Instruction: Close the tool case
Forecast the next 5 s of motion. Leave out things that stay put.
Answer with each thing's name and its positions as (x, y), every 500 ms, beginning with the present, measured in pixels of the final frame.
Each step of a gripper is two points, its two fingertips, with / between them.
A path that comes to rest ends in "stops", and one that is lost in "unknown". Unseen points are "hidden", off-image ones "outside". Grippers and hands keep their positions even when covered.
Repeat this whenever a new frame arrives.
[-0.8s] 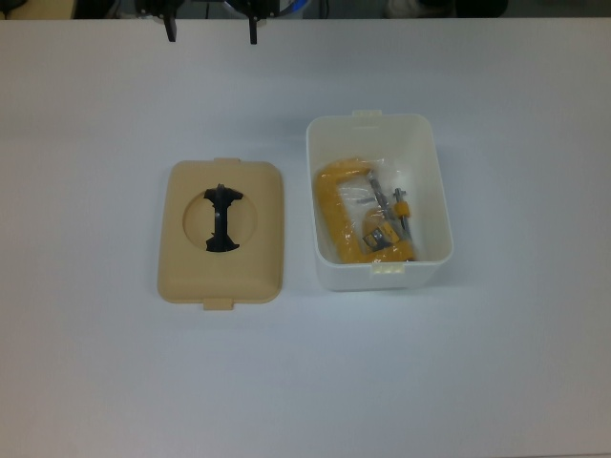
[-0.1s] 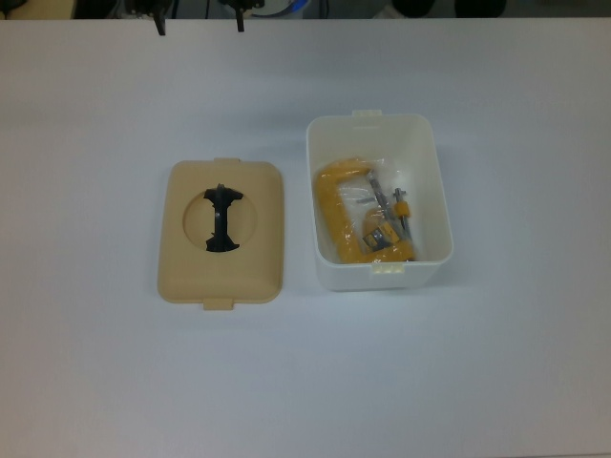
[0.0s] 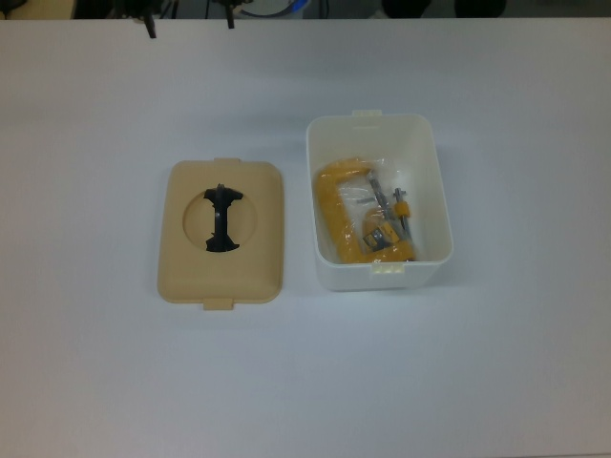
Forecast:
tan case lid with black handle: (221, 232) (221, 232) (221, 232) (221, 232) (221, 232) (217, 237) (189, 221) (200, 199) (271, 182) (350, 169) (357, 169)
gripper: (159, 34)/(230, 26) (158, 48)/(230, 40) (188, 110)/(255, 105) (203, 190)/(262, 186) (196, 201)/(233, 199) (210, 207)/(217, 207) (179, 199)/(186, 199) (178, 155)/(186, 155) (261, 142)/(269, 142) (348, 129)/(355, 129) (356, 131)/(363, 130)

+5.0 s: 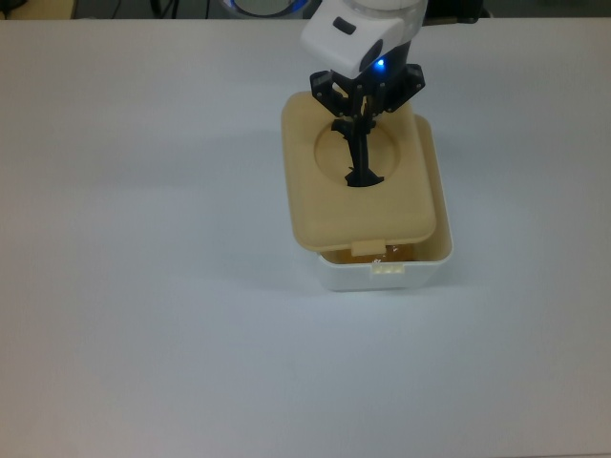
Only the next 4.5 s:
tan case lid with black handle: (358, 169) (369, 178) (371, 169) (367, 163) stops
gripper: (358, 131)/(365, 130) (376, 146)/(383, 146) (364, 148)/(393, 147) (344, 142)/(409, 142) (338, 136)/(406, 136) (280, 94)/(354, 98) (287, 95)/(360, 98) (246, 56)/(322, 56) (206, 56)/(281, 60) (142, 49)/(213, 60)

